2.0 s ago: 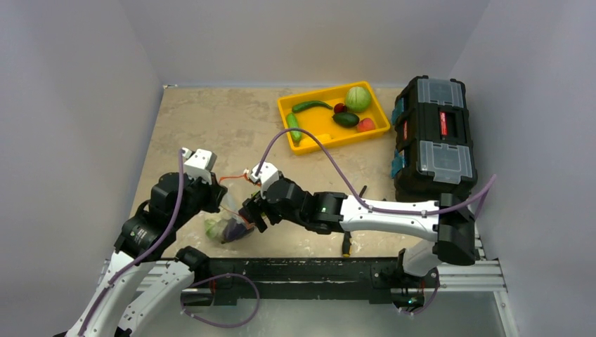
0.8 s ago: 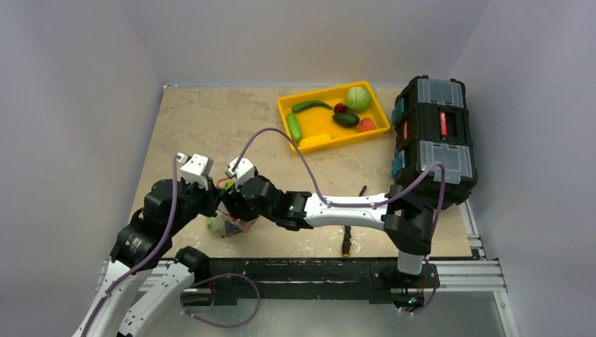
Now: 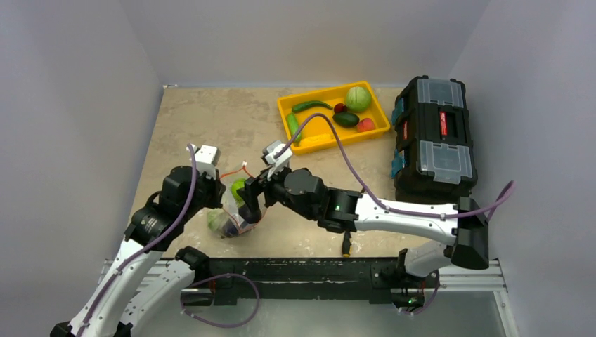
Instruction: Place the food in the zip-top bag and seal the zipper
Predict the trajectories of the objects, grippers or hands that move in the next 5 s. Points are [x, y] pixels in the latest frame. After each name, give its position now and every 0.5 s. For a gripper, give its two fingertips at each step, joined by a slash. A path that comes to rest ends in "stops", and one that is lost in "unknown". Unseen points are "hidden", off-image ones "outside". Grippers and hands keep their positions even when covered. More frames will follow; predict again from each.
light green gourd: [294, 128] [294, 128] [294, 128] [297, 123] [301, 116] [304, 110] [290, 172] [271, 167] [245, 196] [242, 191] [238, 187]
robot's right gripper: [238, 189]/[261, 171] [290, 137]/[313, 132] [299, 116]/[314, 116] [293, 127]/[306, 126] [292, 131]/[301, 131] [299, 117]/[308, 116] [290, 187]/[298, 184] [268, 176]/[276, 171] [243, 208]/[249, 203] [241, 199]/[250, 196] [235, 192]/[244, 190]

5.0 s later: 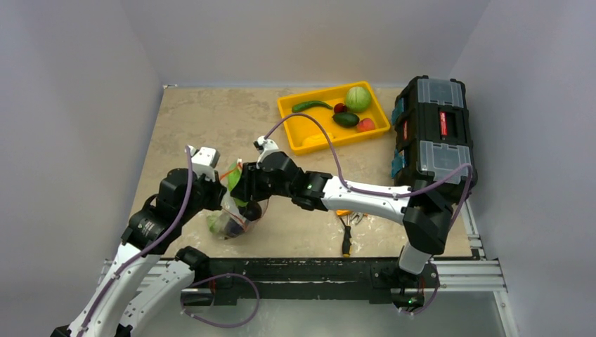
light green gourd: [237, 187] [237, 191] [237, 195] [233, 202] [228, 207] stops
robot's right gripper: [234, 192]/[244, 190] [230, 195]/[247, 190] [238, 195]/[244, 193] [231, 208]/[234, 206] [239, 192]/[245, 188] [279, 144]/[290, 142] [338, 113]/[355, 115] [352, 120]/[373, 115] [356, 126]/[376, 118] [360, 127]/[373, 123] [338, 101]/[352, 102]

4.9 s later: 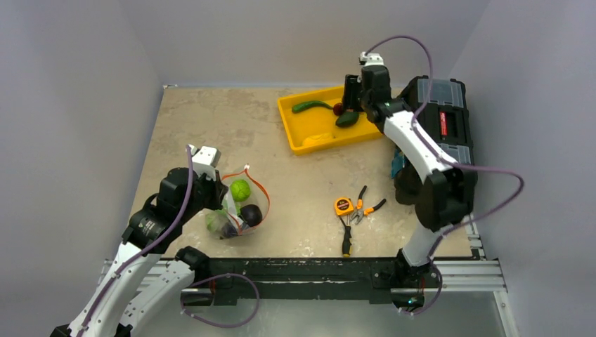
orange-red peach: hidden [286, 177] [261, 186] [242, 189] [241, 188] [239, 192] stops
robot's right gripper: [344, 100]/[359, 100] [290, 175]/[298, 174] [262, 196]/[268, 184] [237, 197]/[248, 185] [233, 199]/[251, 180] [243, 184]/[259, 168] [263, 167]/[285, 155] [300, 131]/[329, 130] [315, 105]/[342, 106] [327, 112]/[348, 104] [331, 111]/[349, 101]

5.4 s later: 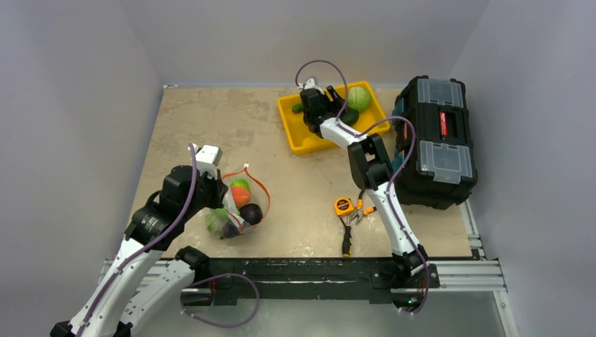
clear zip-top bag with orange zipper: [237, 205] [237, 205] [237, 205] [237, 205] [236, 205] [236, 206] [236, 206] [235, 206] [235, 205] [237, 204] [251, 202]
dark red plum: [338, 107] [338, 106] hidden [309, 128] [280, 156] [236, 198] [234, 183] [236, 182] [238, 182] [243, 182] [258, 180]
purple eggplant: [231, 229] [231, 229] [231, 229] [231, 229] [230, 229] [229, 229] [229, 229] [229, 229] [229, 229] [231, 229] [247, 228]
pale green leafy vegetable: [215, 223] [215, 223] [215, 223] [215, 223] [215, 224] [214, 224] [214, 224] [214, 226] [214, 225] [217, 224] [237, 220]
robot's left gripper: [226, 187]/[227, 187] [227, 187]/[228, 187] [227, 187]/[228, 187] [226, 187]/[227, 187] [226, 187]/[227, 187] [225, 187]/[226, 187] [224, 186]/[225, 187] [224, 186]/[225, 187] [225, 187]/[226, 187] [227, 187]/[228, 188] [253, 182]/[253, 182]
robot's right gripper: [332, 108]/[345, 101] [335, 109]/[342, 105] [334, 101]/[339, 99] [319, 102]/[326, 101] [284, 154]/[288, 152] [242, 199]/[245, 195] [236, 183]/[241, 180] [233, 190]/[251, 176] [254, 185]/[270, 175] [254, 196]/[259, 193] [261, 186]/[262, 185]

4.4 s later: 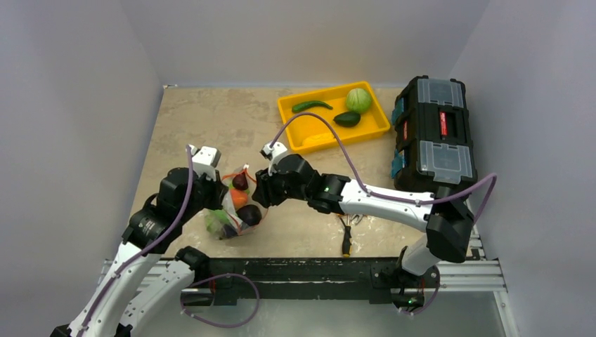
clear zip-top bag with orange zipper: [236, 205] [249, 201] [262, 205] [274, 210] [281, 213] [277, 215] [277, 215] [276, 213] [276, 215] [279, 224] [282, 229]
light green gourd: [223, 216] [233, 212] [248, 216] [263, 219] [272, 222] [268, 223] [268, 222] hidden hidden hidden hidden
orange-red peach: [238, 197] [250, 194] hidden hidden hidden hidden hidden hidden [282, 201] [288, 210] [295, 216]
dark red plum: [240, 182] [258, 180] hidden hidden hidden hidden hidden hidden [287, 189] [296, 201] [300, 208]
bright green round fruit: [243, 187] hidden hidden hidden hidden hidden hidden hidden [292, 201] [301, 214] [306, 222]
dark purple round fruit: [250, 215] [251, 213] [266, 215] [280, 217] [289, 219] [286, 221] [285, 218] [282, 216] [278, 220] [278, 232] [278, 237]
purple eggplant: [229, 229] [245, 227] [262, 232] [280, 236] [290, 239] [288, 239] [285, 238] [279, 237] [272, 241] [269, 250] [269, 255]
pale green leafy vegetable: [214, 224] [235, 220] [249, 224] [263, 228] [270, 230] [267, 229] [266, 230] [262, 226] [270, 229] [290, 242] [293, 246]
robot's left gripper: [227, 187]/[228, 187] [246, 184]/[247, 184] [273, 187]/[274, 188] [271, 195]/[282, 201] [265, 193]/[285, 203] [255, 193]/[278, 199] [258, 192]/[282, 202] [272, 197]/[273, 198] [279, 204]/[279, 205] [276, 210]/[276, 210] [278, 215]/[278, 216]
robot's right gripper: [254, 196]/[261, 191] [258, 188]/[258, 188] [273, 182]/[274, 182] [272, 183]/[273, 184] [270, 185]/[271, 185] [270, 185]/[271, 185] [278, 181]/[279, 182] [270, 181]/[287, 182] [297, 179]/[309, 156] [310, 203]/[304, 180] [306, 198]/[303, 190]

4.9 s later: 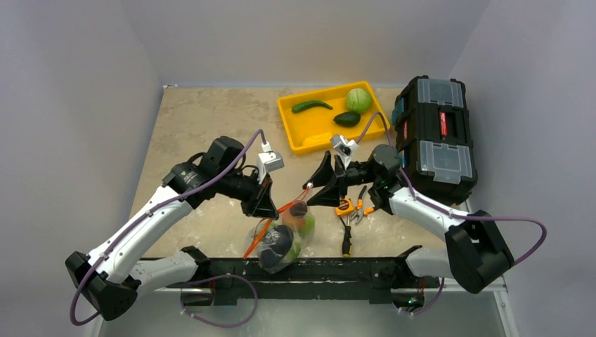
clear zip-top bag with orange zipper: [281, 232] [285, 220] [289, 210] [295, 204] [296, 202] [297, 201] [297, 202] [297, 203] stops
light green gourd: hidden hidden [267, 211] hidden hidden hidden hidden [292, 195] [289, 200] [293, 201] hidden
orange-red peach: [293, 218] [300, 208] [304, 202] hidden hidden hidden hidden [310, 198] [308, 206] [311, 203] [313, 202]
dark red plum: [299, 209] [306, 201] [310, 195] hidden hidden hidden hidden [318, 194] [316, 203] stops
bright green round fruit: [304, 223] [311, 216] [319, 211] [326, 209] [327, 208] [327, 208] [326, 209] [324, 211] [320, 222] [324, 215] [326, 213]
dark purple round fruit: [278, 238] [278, 230] [277, 225] hidden hidden hidden hidden [277, 207] [274, 212] [279, 218] [281, 222]
purple eggplant: [269, 258] [270, 243] [271, 235] hidden hidden hidden hidden [267, 210] [262, 211] hidden hidden
pale green leafy vegetable: [292, 249] [294, 238] [294, 231] hidden hidden hidden hidden [292, 221] [287, 227] [295, 228] [299, 228]
robot's left gripper: [278, 215]/[278, 216] [267, 184]/[280, 199] [279, 174]/[293, 190] [276, 186]/[291, 200] [263, 186]/[272, 193] [274, 186]/[289, 201] [277, 184]/[287, 193] [282, 191]/[283, 192] [279, 204]/[283, 212] [258, 191]/[275, 217] [263, 191]/[276, 207]
robot's right gripper: [307, 201]/[303, 188] [303, 189]/[303, 188] [303, 177]/[303, 176] [307, 171]/[308, 170] [308, 170]/[309, 170] [308, 170]/[309, 170] [309, 170]/[309, 170] [308, 173]/[308, 173] [307, 185]/[307, 184] stops

